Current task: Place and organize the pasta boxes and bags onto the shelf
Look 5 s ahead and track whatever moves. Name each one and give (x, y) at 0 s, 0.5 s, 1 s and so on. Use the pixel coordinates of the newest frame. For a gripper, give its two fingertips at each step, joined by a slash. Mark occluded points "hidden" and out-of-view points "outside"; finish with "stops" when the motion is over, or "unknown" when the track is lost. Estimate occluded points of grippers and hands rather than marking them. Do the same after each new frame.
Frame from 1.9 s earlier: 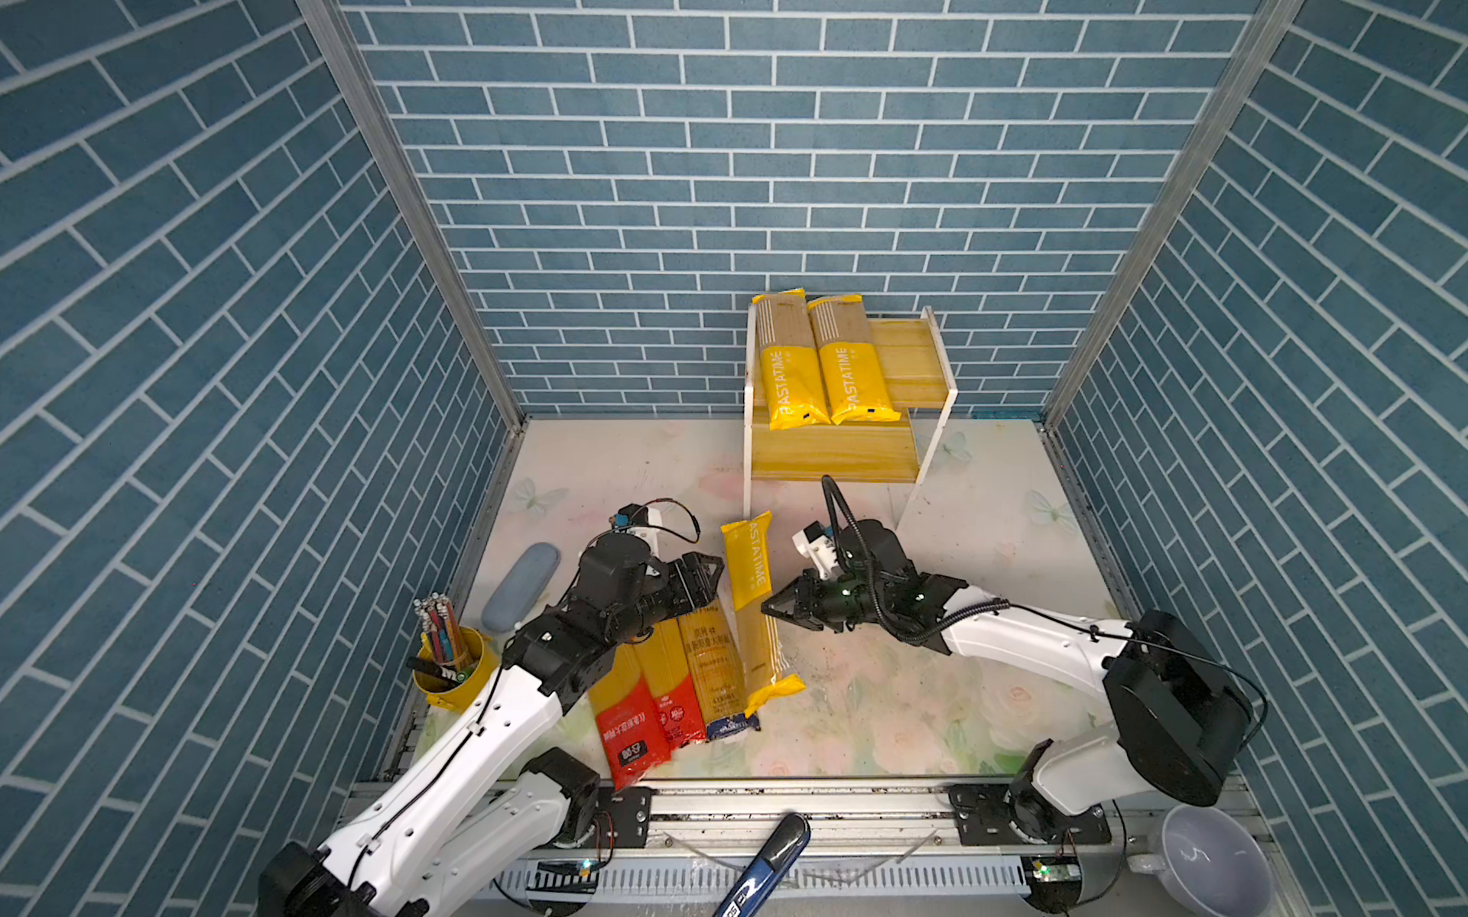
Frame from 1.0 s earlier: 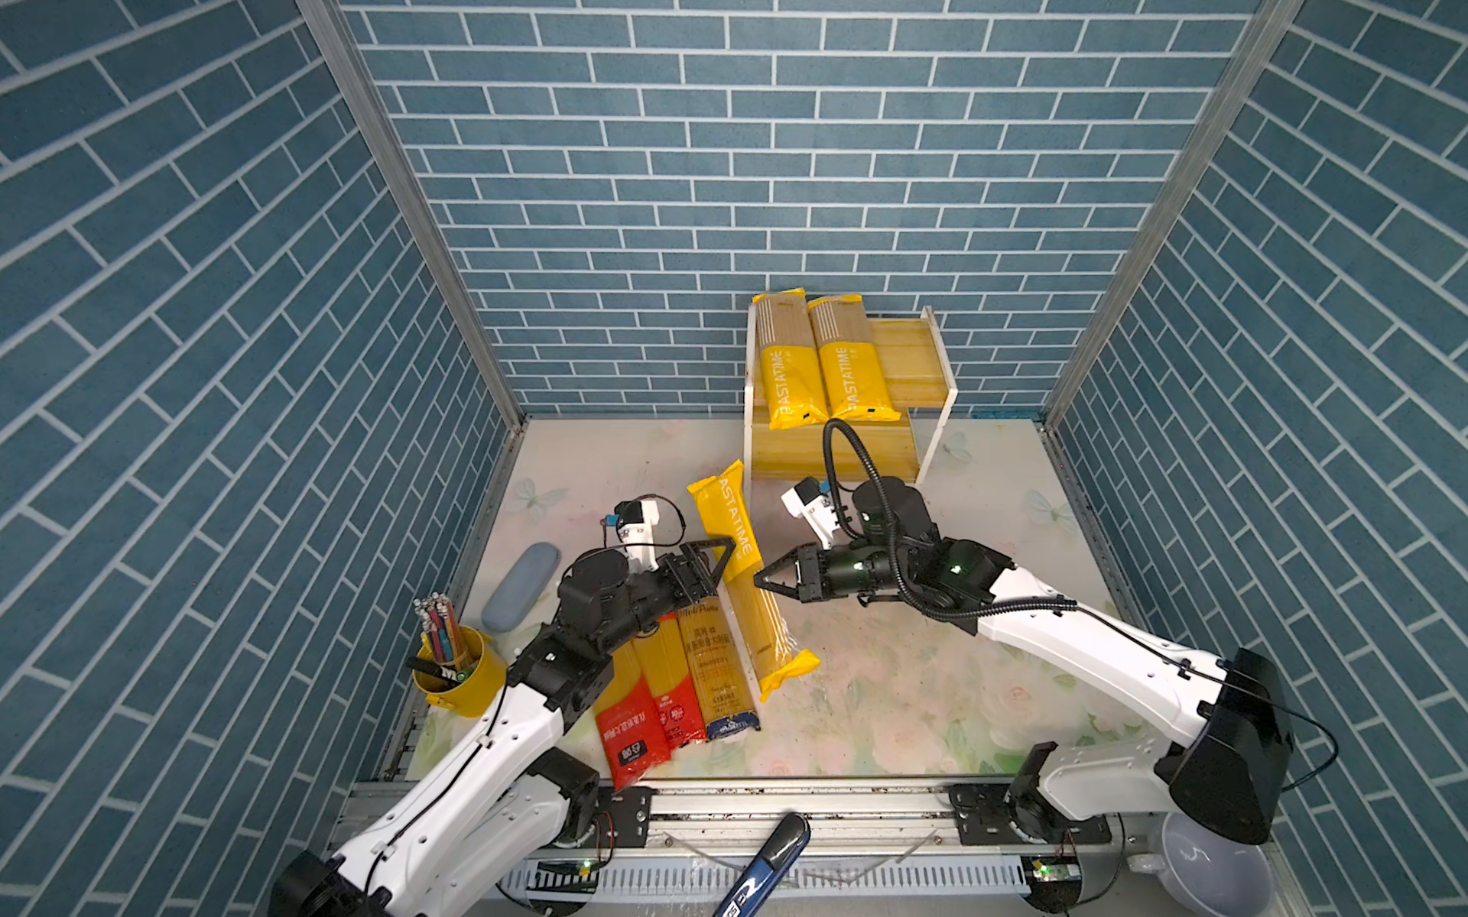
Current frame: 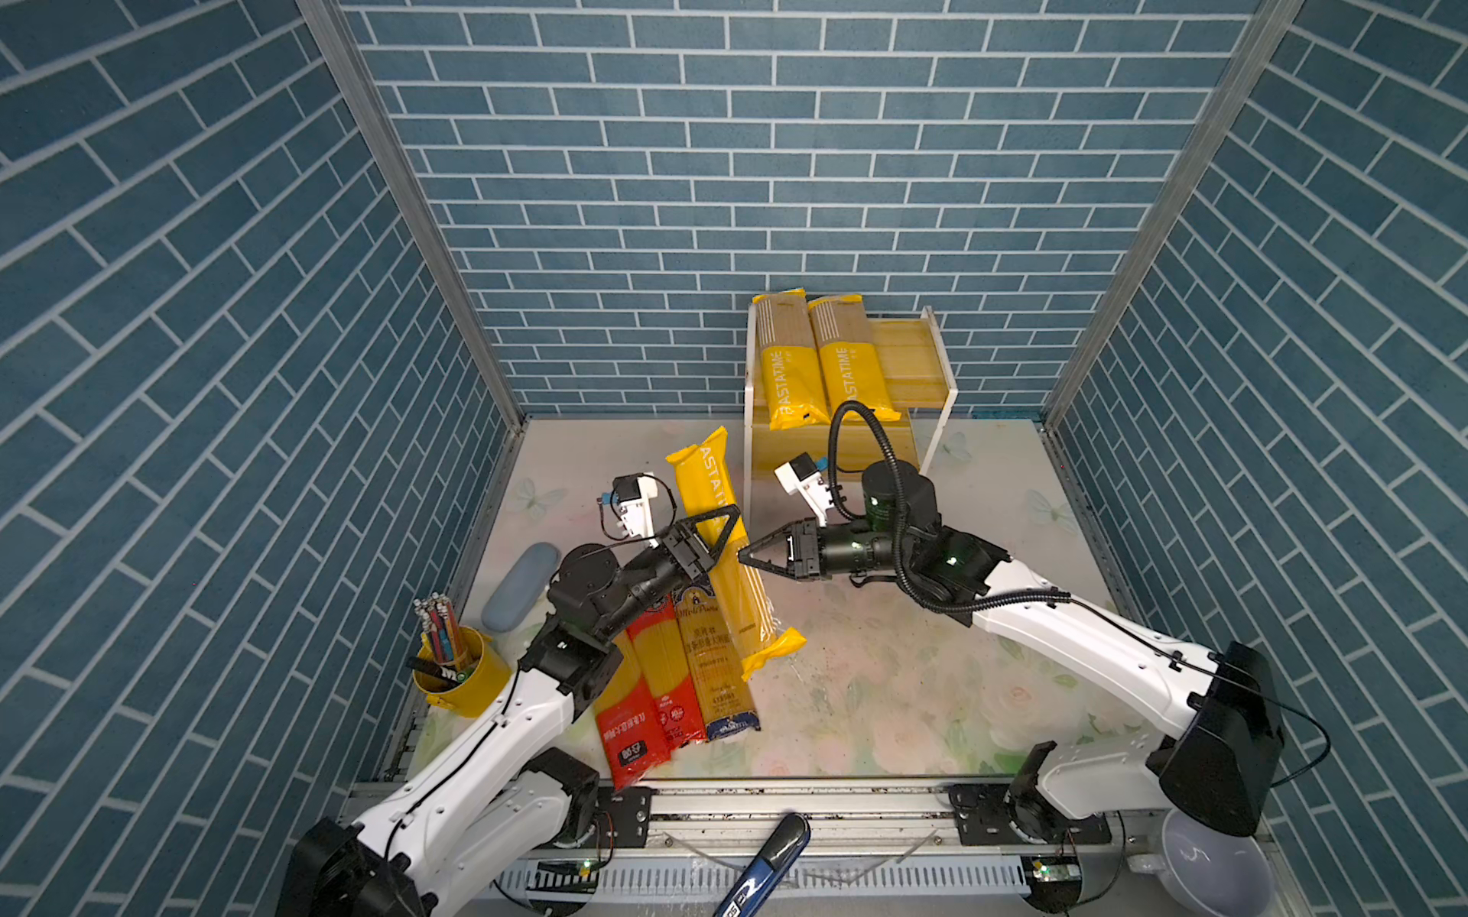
yellow pasta bag: (734, 552) (734, 532) (737, 518) (741, 491) (747, 468) (813, 390) (926, 315) (926, 358) (913, 350) stops
robot's left gripper: (724, 515)/(737, 510) (724, 493)/(732, 491) (729, 477)/(735, 473) (730, 453)/(736, 449) (725, 447)/(739, 440) (715, 443)/(734, 434) (723, 491)/(742, 480) (743, 520)/(764, 509) stops
robot's right gripper: (741, 554)/(741, 554) (746, 540)/(746, 540) (757, 545)/(770, 541) (752, 547)/(760, 544) (759, 535)/(764, 534) (810, 437)/(814, 439) (943, 339)/(947, 344) (923, 389)/(928, 394) (910, 377)/(915, 381) (904, 366)/(909, 370) (903, 360)/(916, 367)

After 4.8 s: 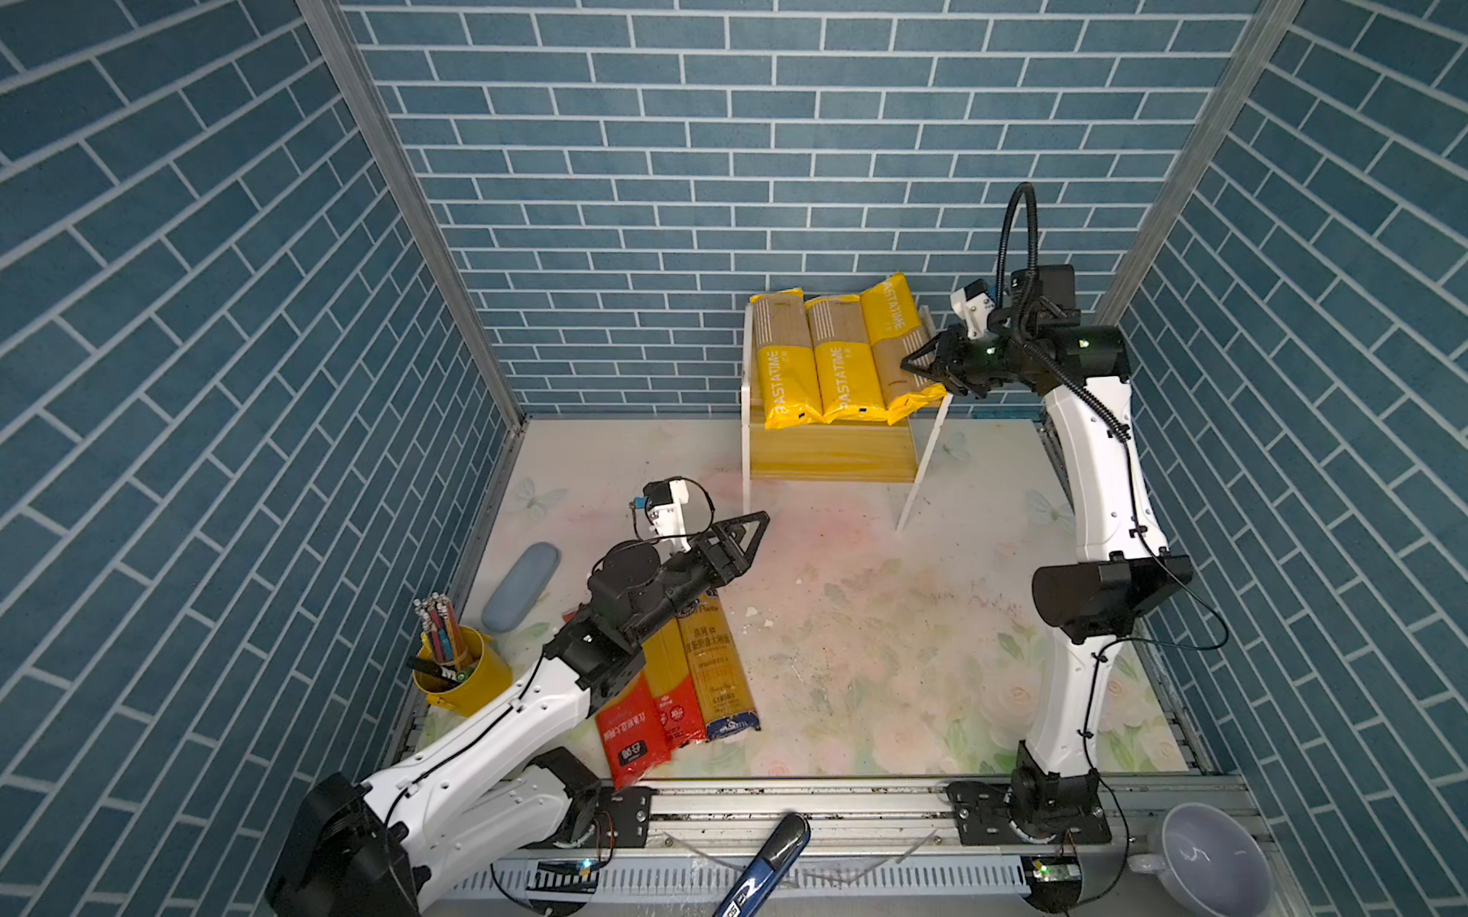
blue and yellow spaghetti bag: (713, 653) (713, 653) (713, 653) (713, 653) (713, 653) (713, 653) (719, 648) (729, 641) (778, 627) (793, 625) (793, 625)
robot's left gripper: (744, 527)/(767, 517) (742, 534)/(765, 524) (741, 541)/(766, 531) (757, 560)/(799, 563) (692, 613)/(737, 607) (664, 658)/(706, 646) (680, 661)/(717, 649) (690, 649)/(726, 637) (712, 638)/(746, 627) (743, 630)/(776, 622) (757, 630)/(788, 622)
robot's right gripper: (901, 364)/(911, 371) (917, 346)/(935, 355) (923, 362)/(944, 370) (863, 464)/(882, 463) (763, 595)/(778, 591) (739, 649)/(757, 647) (723, 649)/(739, 651) (731, 639)/(734, 639) (787, 621)/(789, 622) (799, 634)/(821, 642) (773, 628)/(788, 634)

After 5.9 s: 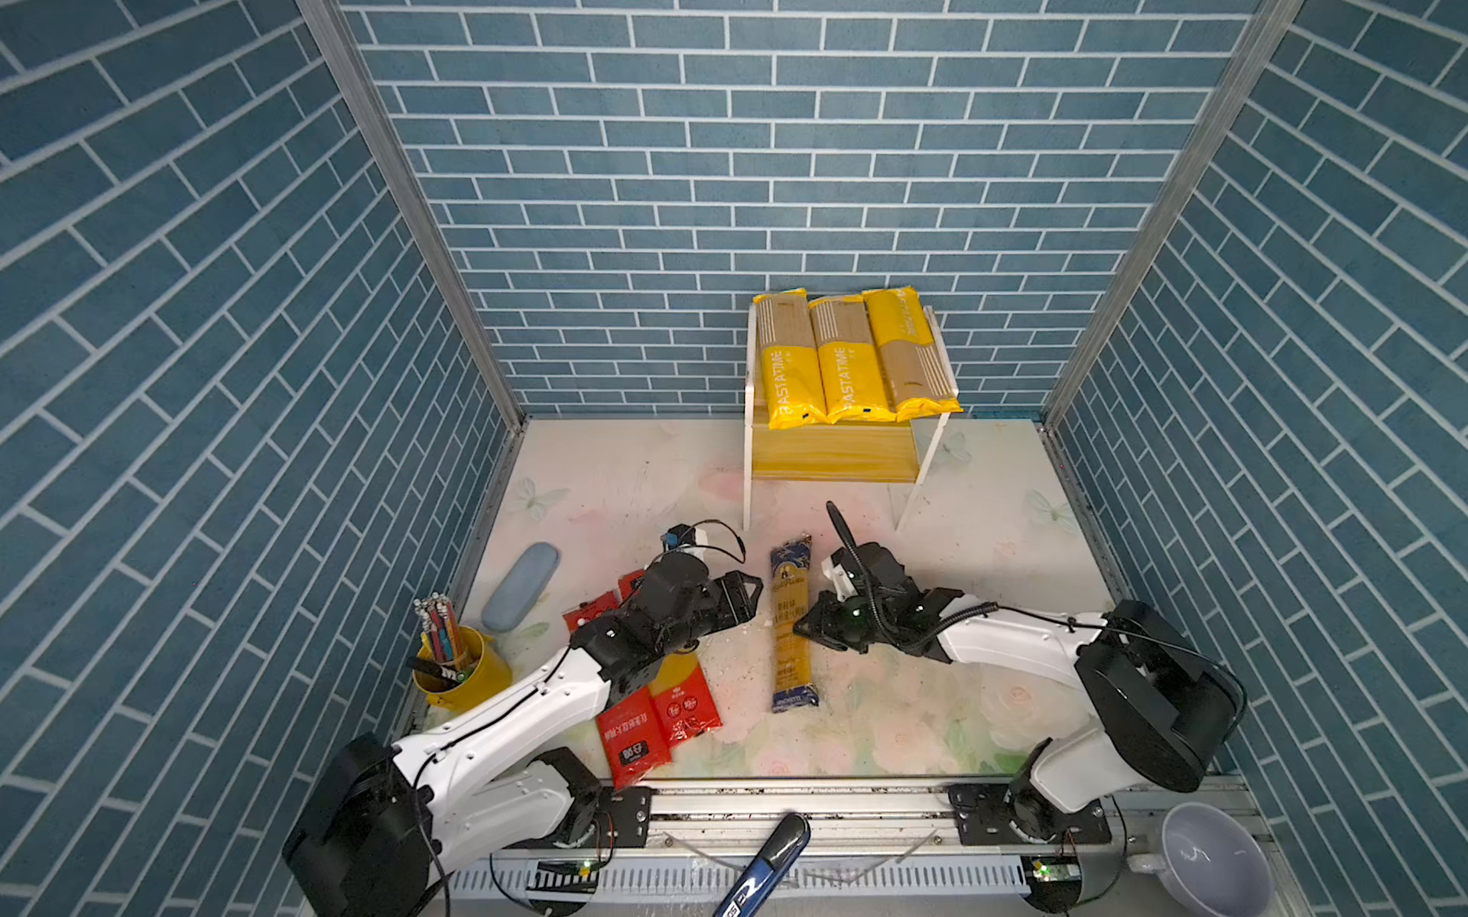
blue and yellow spaghetti bag: (791, 624) (798, 619) (789, 597) (790, 586) (789, 568) (782, 554) (778, 549) (778, 552) (774, 547) (780, 533) (788, 518)
robot's left gripper: (728, 594)/(761, 584) (721, 591)/(757, 579) (721, 579)/(757, 566) (734, 562)/(769, 550) (747, 557)/(778, 545) (767, 534)/(788, 523) (776, 513)/(782, 510) (776, 519)/(781, 515) (769, 516)/(775, 511) (775, 503)/(782, 497) (773, 505)/(788, 492)
robot's right gripper: (795, 628)/(798, 630) (801, 623)/(804, 625) (793, 600)/(796, 601) (791, 596)/(794, 597) (796, 574)/(798, 575) (785, 564)/(786, 565) (786, 558)/(787, 559) (790, 561)/(795, 567) (781, 594)/(791, 599) (790, 582)/(794, 584) (805, 566)/(806, 568)

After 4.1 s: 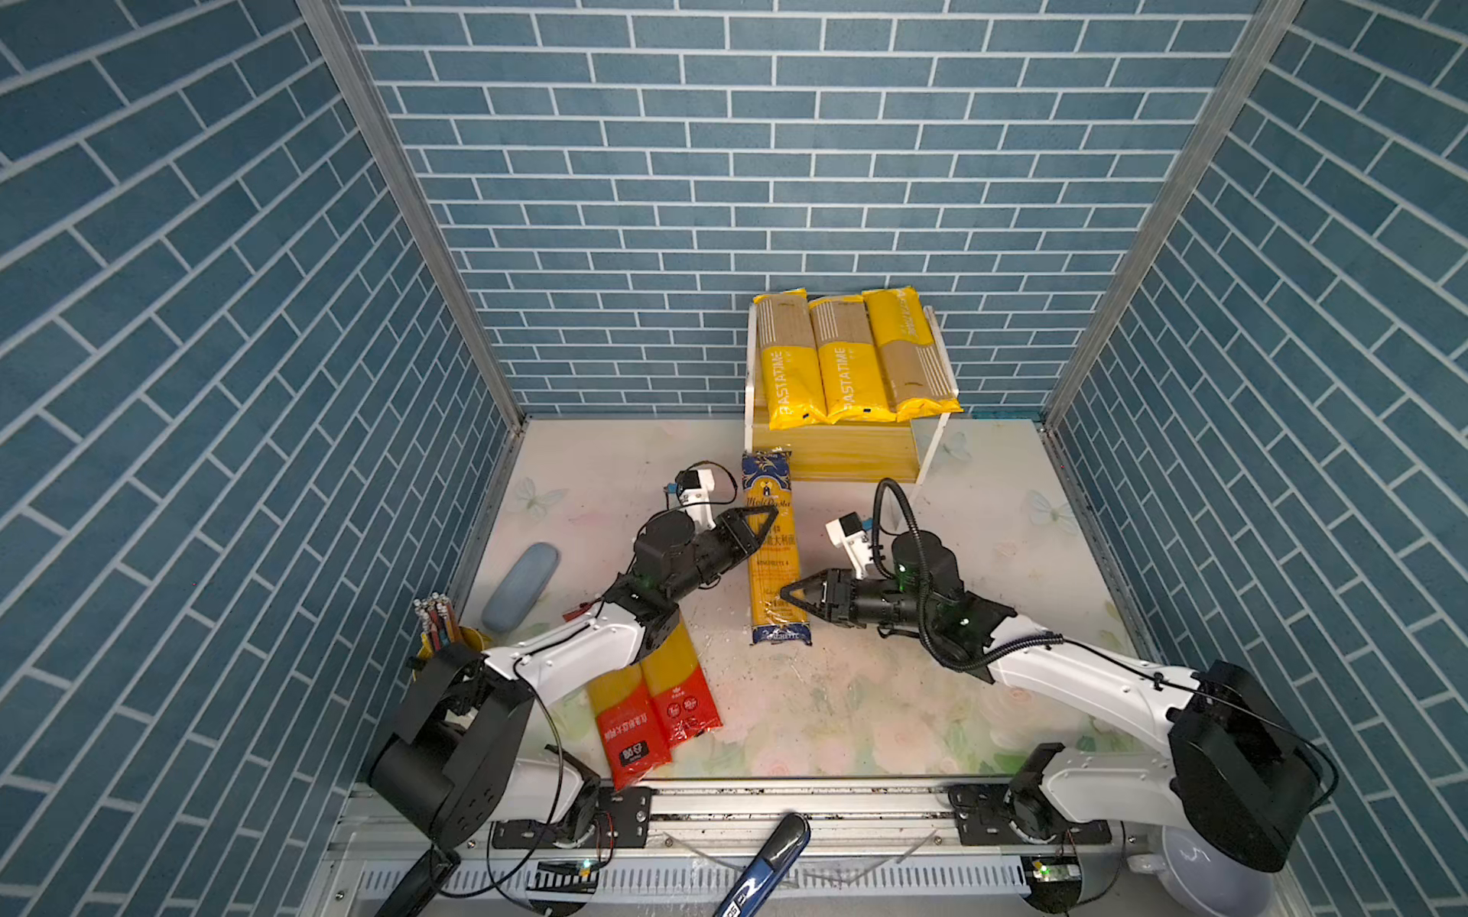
blue and yellow spaghetti bag: (773, 546) (781, 530) (790, 515) (798, 500) (791, 479) (784, 460) (780, 447) stops
robot's left gripper: (769, 513)/(775, 508) (774, 503)/(784, 495) (773, 505)/(789, 491) (774, 504)/(791, 491) (758, 517)/(777, 505) (754, 527)/(775, 515) stops
robot's right gripper: (781, 594)/(791, 598) (792, 580)/(794, 582) (808, 562)/(810, 564) (803, 528)/(804, 530) (796, 503)/(798, 506) (786, 480)/(788, 483) (784, 468)/(787, 471) (791, 476)/(798, 483) (778, 490)/(789, 498) (777, 494)/(788, 504) (781, 489)/(783, 492)

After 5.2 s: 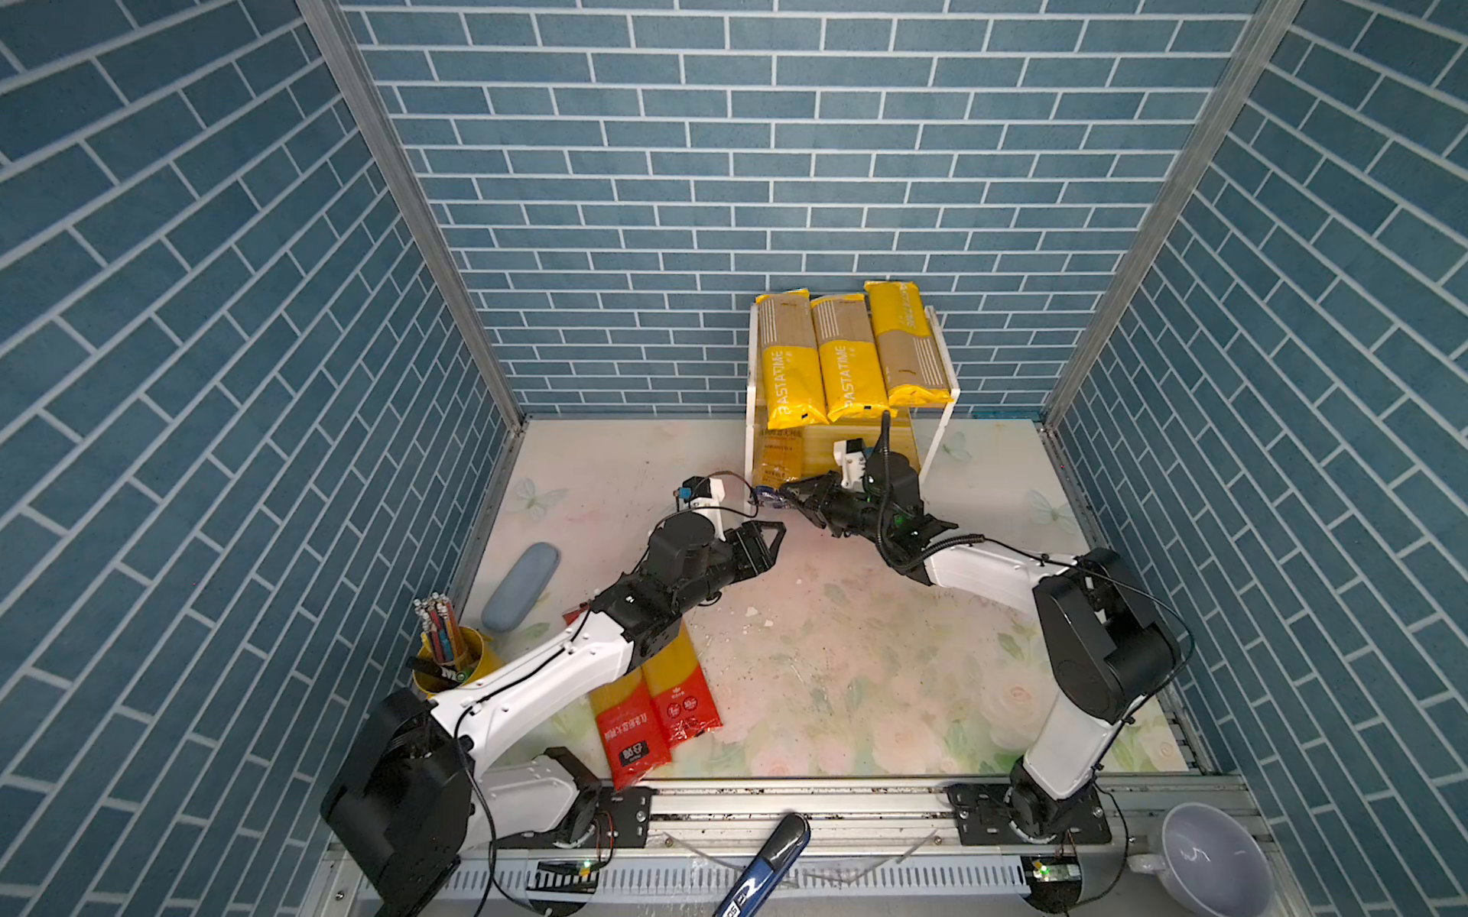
robot's left gripper: (757, 537)/(784, 527) (758, 537)/(785, 528) (760, 535)/(787, 527) (755, 542)/(782, 535) (753, 543)/(780, 536) (751, 544)/(779, 538) (730, 548)/(761, 542) (658, 610)/(697, 598) (632, 661)/(672, 646) (639, 666)/(674, 649) (644, 662)/(679, 646)
robot's right gripper: (783, 488)/(785, 491) (792, 491)/(795, 493) (796, 490)/(799, 492) (799, 476)/(801, 479) (795, 482)/(797, 485) (787, 480)/(793, 488) (800, 502)/(809, 511) (777, 588)/(790, 591) (708, 636)/(724, 636) (684, 642)/(699, 643) (678, 636)/(681, 636)

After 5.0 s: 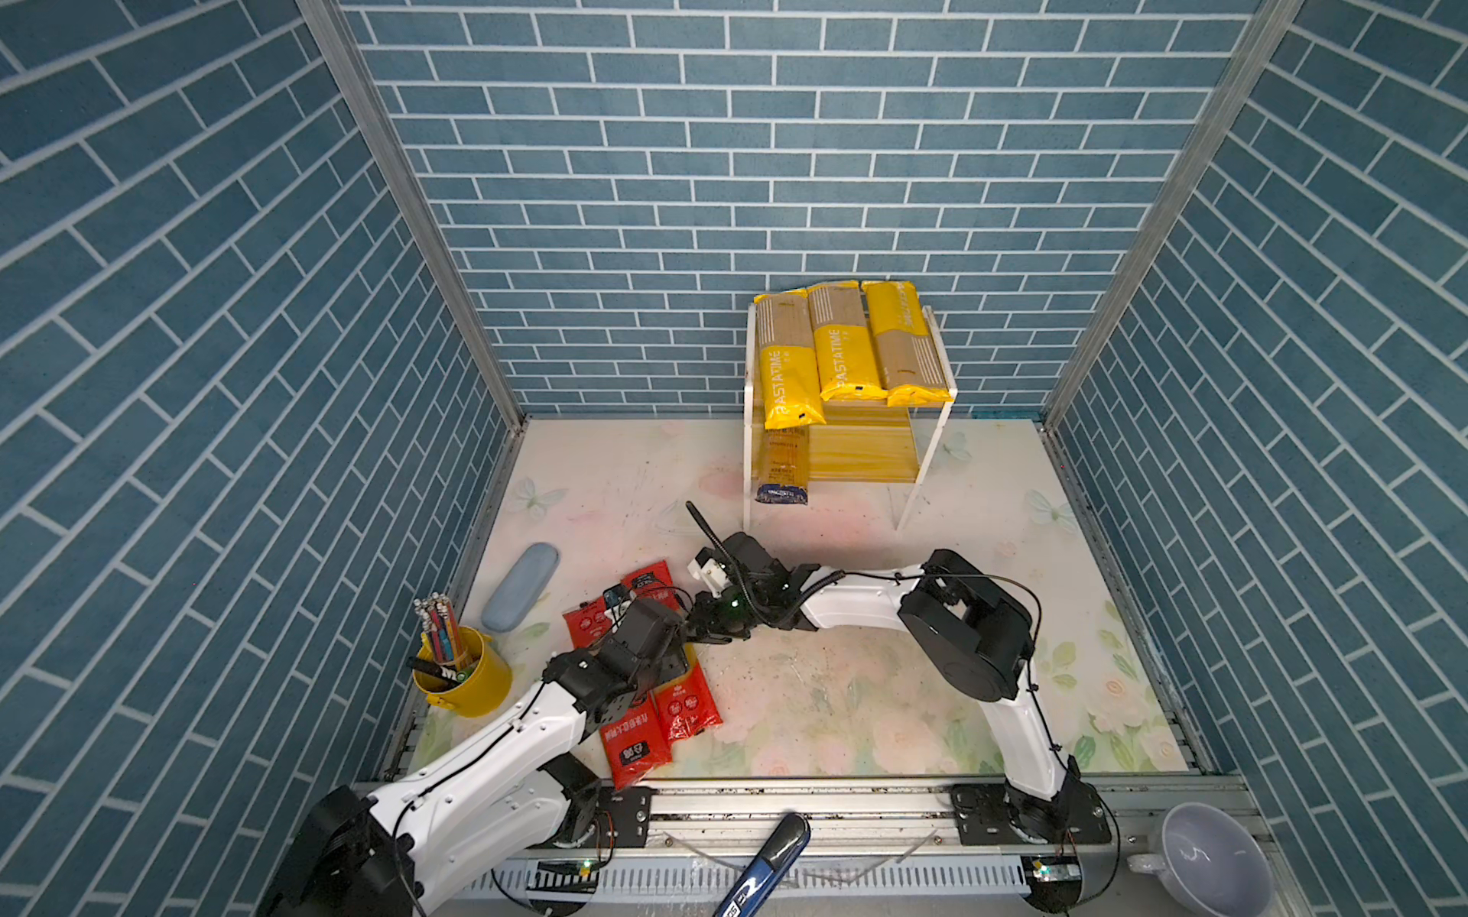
red spaghetti bag: (670, 649) (778, 621) (810, 612) (830, 608) (817, 569) (810, 561) (812, 562) (815, 557) (822, 534) (830, 520) (830, 520)
robot's left gripper: (644, 662)/(679, 646) (704, 595)/(736, 581) (743, 568)/(771, 551) (769, 564)/(795, 548) (798, 550)/(822, 535) (809, 536)/(823, 528) (811, 534)/(819, 529) (807, 526)/(814, 521) (819, 502)/(826, 497) (826, 494)/(832, 489) (829, 486)/(835, 482)
robot's right gripper: (678, 636)/(681, 636) (784, 610)/(785, 611) (817, 597)/(818, 599) (835, 593)/(837, 594) (822, 557)/(823, 557) (822, 549)/(823, 550) (829, 546)/(830, 550) (839, 579)/(847, 586) (842, 587)/(851, 594) (845, 589)/(858, 599) (837, 574)/(848, 581)

